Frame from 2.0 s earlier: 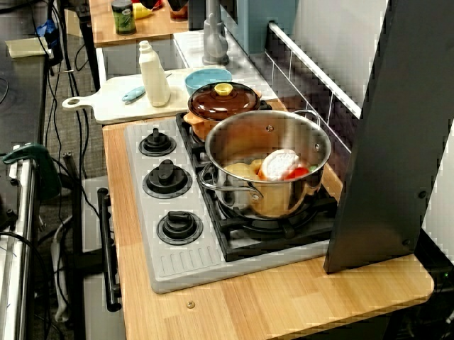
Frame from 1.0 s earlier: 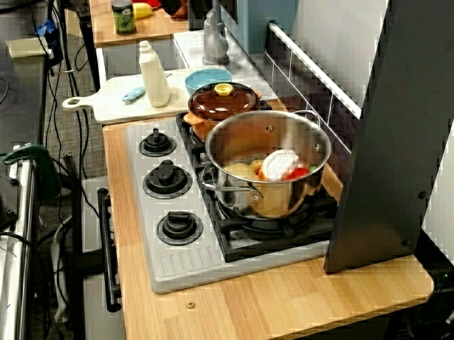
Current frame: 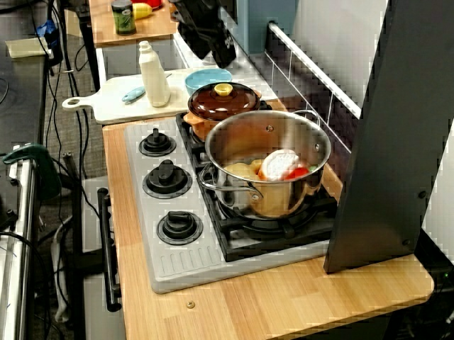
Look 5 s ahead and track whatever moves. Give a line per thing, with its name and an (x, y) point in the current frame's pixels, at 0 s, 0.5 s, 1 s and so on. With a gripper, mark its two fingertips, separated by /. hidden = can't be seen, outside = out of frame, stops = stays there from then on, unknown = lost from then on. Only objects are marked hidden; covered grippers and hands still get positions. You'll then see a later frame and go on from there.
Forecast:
light blue bowl: (209, 81) (209, 81) (209, 81) (209, 81) (209, 81) (209, 81) (209, 78) (209, 68) (211, 30) (212, 7) (211, 1)
black robot gripper: (201, 57)/(223, 67) (208, 64)/(228, 75) (206, 64)/(226, 77) (208, 73)/(230, 85) (210, 84)/(231, 92) (213, 88)/(228, 95) (218, 84)/(225, 91) (220, 75)/(226, 82) (225, 37)/(230, 44) (227, 10)/(232, 17) (228, 1)/(233, 8)

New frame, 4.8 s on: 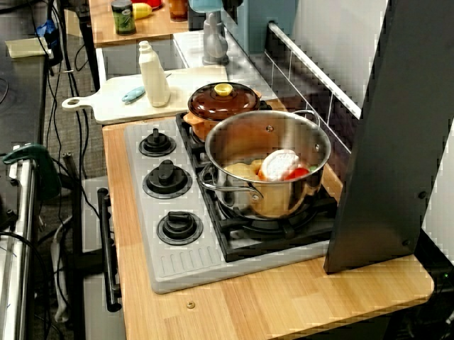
light blue bowl: (211, 1) hidden hidden hidden hidden hidden hidden hidden hidden hidden (179, 1)
black robot gripper: (228, 1)/(233, 8) outside outside outside outside outside outside outside outside outside (196, 3)/(202, 9)

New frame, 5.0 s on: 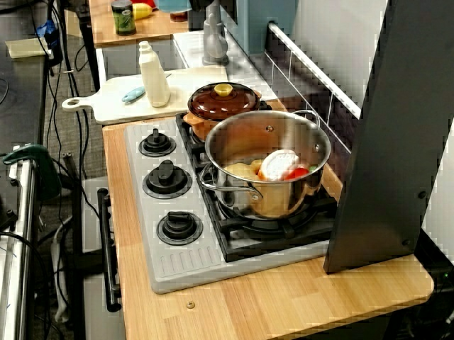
light blue bowl: (179, 1) (165, 10) (163, 19) (166, 27) (169, 40) (181, 48) (196, 36) (200, 12) (193, 5) (188, 1) (193, 0)
black robot gripper: (196, 3)/(202, 9) (183, 18)/(188, 24) (182, 29)/(188, 36) (184, 38)/(190, 45) (188, 52)/(193, 59) (201, 60)/(207, 68) (216, 48)/(221, 56) (218, 22)/(223, 29) (209, 13)/(214, 20) (202, 2)/(207, 7) (207, 0)/(211, 3)

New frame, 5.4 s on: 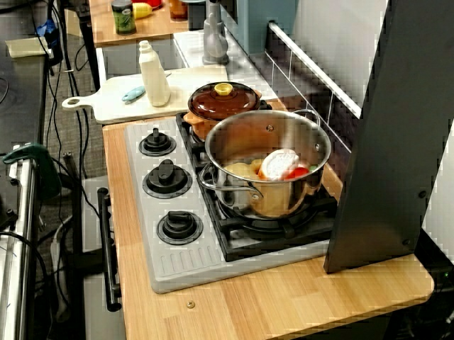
light blue bowl: (199, 0) (206, 2) (205, 8) (202, 21) (205, 34) (210, 46) (222, 55) (234, 65) (238, 58) (241, 48) (245, 38)
black robot gripper: (212, 0)/(216, 2) (225, 6)/(229, 13) (225, 19)/(230, 27) (223, 35)/(229, 43) (227, 50)/(232, 59) (232, 64)/(238, 73) (244, 74)/(250, 83) (256, 84)/(262, 94) (261, 76)/(266, 85) (264, 63)/(268, 72) (268, 52)/(272, 59)

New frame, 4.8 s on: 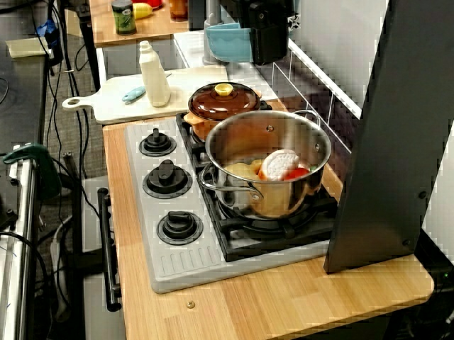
light blue bowl: (243, 42) (248, 30) (251, 18) (253, 11) (257, 6) (260, 4) (262, 1) (261, 8) (255, 16) (254, 8) (252, 6)
black robot gripper: (265, 56)/(270, 64) (271, 43)/(275, 50) (273, 32)/(275, 38) (274, 23)/(275, 28) (277, 13)/(278, 16) (281, 8)/(282, 11) (284, 0)/(286, 0) (281, 12)/(281, 15) (274, 25)/(274, 30) (273, 16)/(273, 19) (272, 13)/(272, 16)

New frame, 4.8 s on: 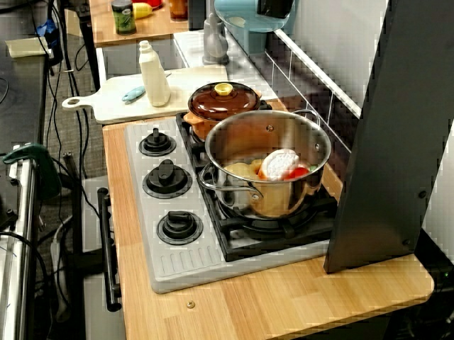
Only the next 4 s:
light blue bowl: (253, 6) (251, 5) (250, 1) (247, 6) (239, 4) (234, 3) (226, 3) (217, 2) (209, 1)
black robot gripper: (272, 14)/(272, 17) (271, 12)/(271, 15) (269, 4)/(269, 6) (267, 13)/(268, 16) (259, 11)/(260, 14) (254, 13)/(255, 17) (246, 12)/(247, 16) (237, 8)/(238, 12) (227, 5)/(229, 8)

